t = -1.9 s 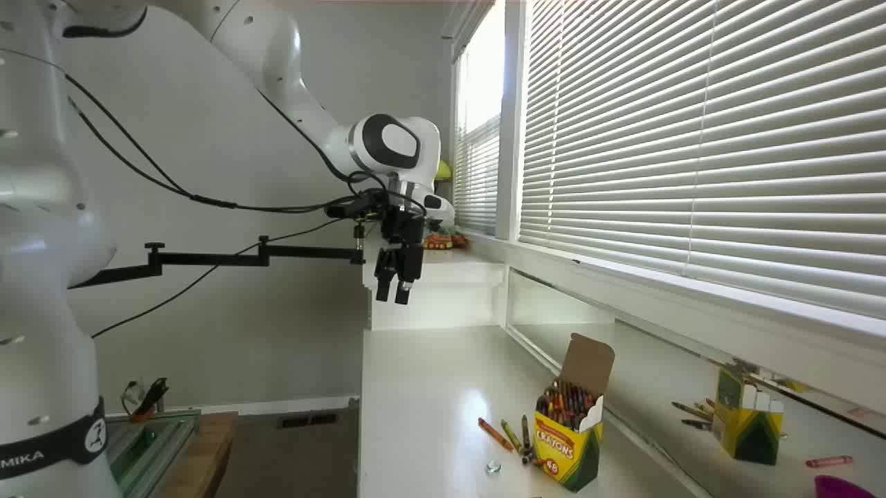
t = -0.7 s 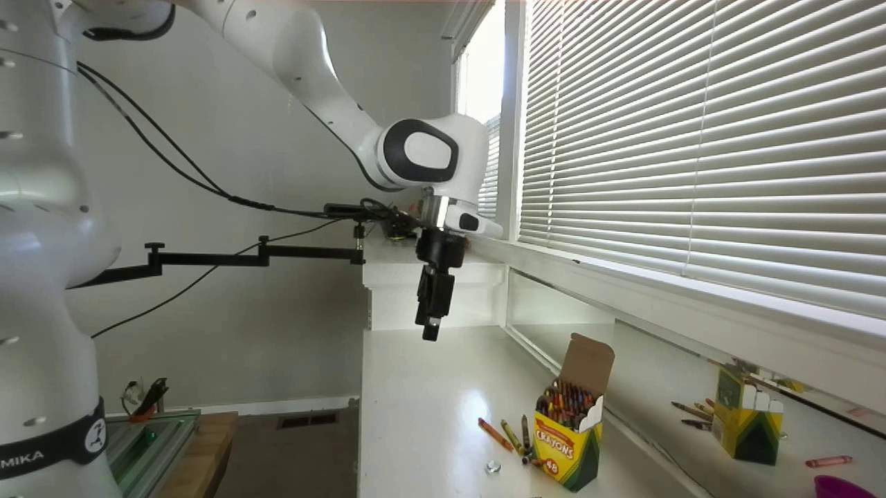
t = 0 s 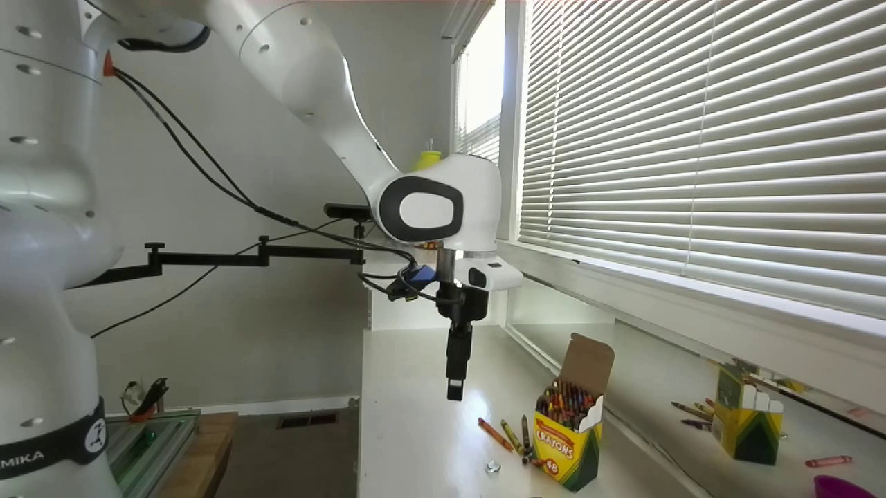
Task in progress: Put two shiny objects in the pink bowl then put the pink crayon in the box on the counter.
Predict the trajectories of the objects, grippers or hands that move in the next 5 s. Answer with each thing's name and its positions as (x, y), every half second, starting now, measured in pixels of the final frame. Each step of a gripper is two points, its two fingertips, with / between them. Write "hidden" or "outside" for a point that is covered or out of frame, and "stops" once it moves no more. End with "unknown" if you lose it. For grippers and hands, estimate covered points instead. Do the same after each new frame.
gripper: (456, 398)/(459, 372) (456, 399)/(460, 373) (465, 430)/(472, 398) (473, 452)/(480, 424) (486, 465)/(489, 445) (493, 470)/(496, 448) (494, 469)/(496, 452) (496, 472)/(498, 453) (494, 472)/(496, 460) (493, 475)/(494, 462) (502, 460)/(503, 450)

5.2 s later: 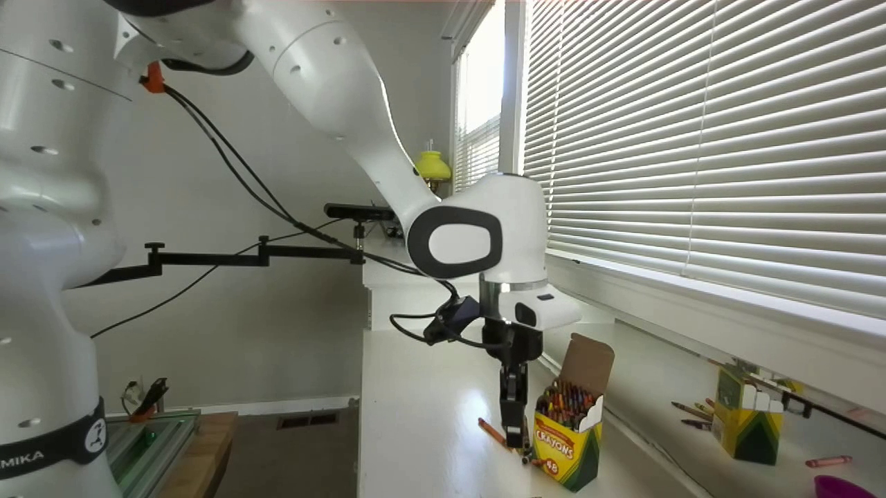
gripper: (515, 446)/(516, 436) (544, 465)/(547, 454) (582, 478)/(586, 465) outside/(612, 486) outside outside outside/(620, 478) (527, 460)/(533, 419) (493, 477)/(508, 431) outside/(503, 476) outside/(500, 491)

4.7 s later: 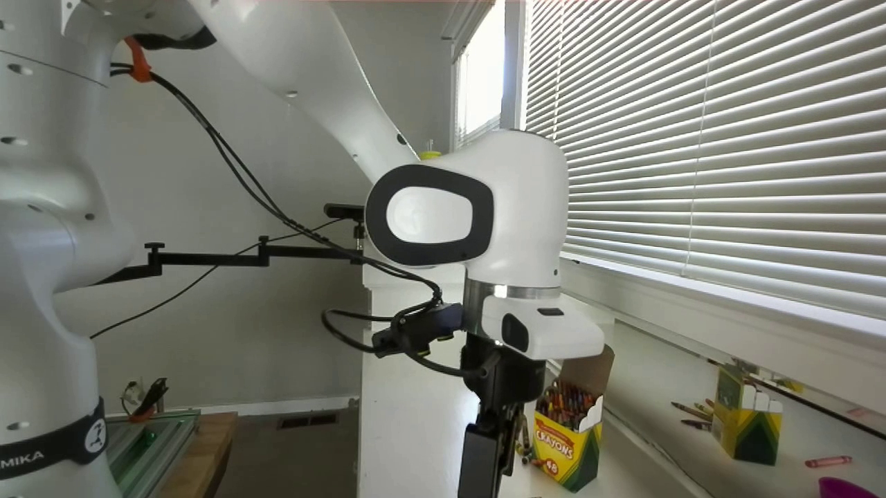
gripper: outside/(502, 476) outside outside outside outside outside outside outside outside outside (636, 491)/(630, 475)

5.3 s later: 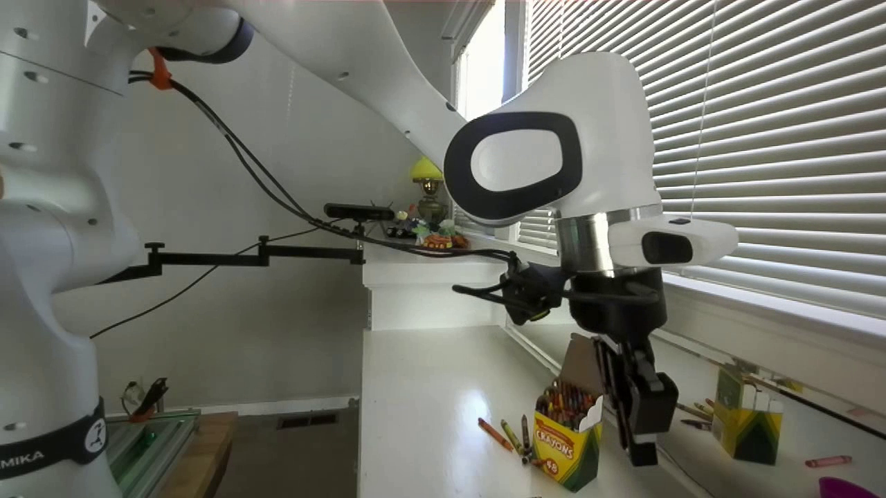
gripper: (645, 464)/(636, 451) (631, 452)/(622, 440) (628, 452)/(619, 440) (636, 465)/(626, 453) (645, 493)/(637, 479) outside outside outside/(630, 474) (653, 479)/(614, 426) (574, 459)/(538, 410) (531, 449)/(498, 401)

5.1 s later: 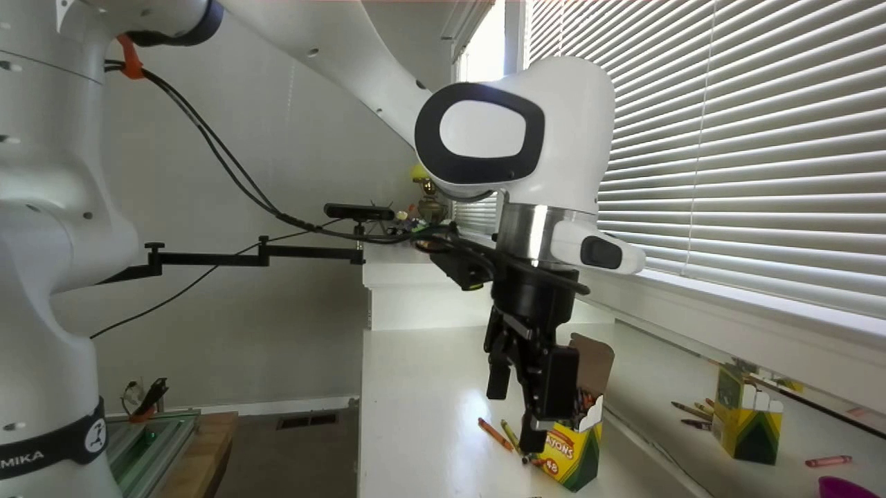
gripper: (530, 450)/(498, 402) (471, 483)/(442, 429) outside/(402, 446) outside/(423, 455) outside/(425, 471) (460, 464)/(436, 430) (461, 497)/(440, 455) outside/(445, 477) outside/(455, 484) outside/(461, 480) outside/(476, 490)

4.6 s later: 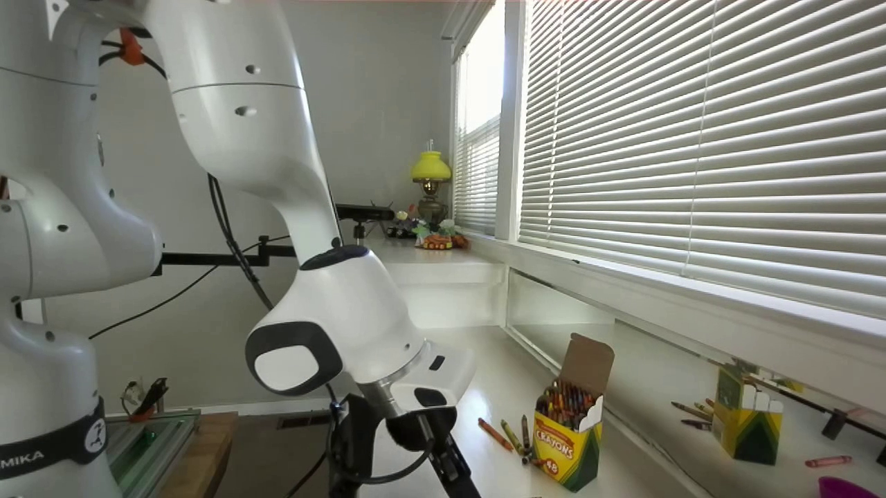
pink crayon: hidden hidden hidden (519, 497) (515, 490) (502, 468) (497, 422) (492, 353) (491, 339) (494, 342) (516, 354)
gripper: outside/(462, 480) outside/(478, 492) outside outside (491, 496)/(488, 491) (478, 469)/(475, 465) (482, 422)/(478, 418) (477, 346)/(473, 343) (475, 327)/(471, 324) (475, 328)/(471, 325) (495, 344)/(492, 341)

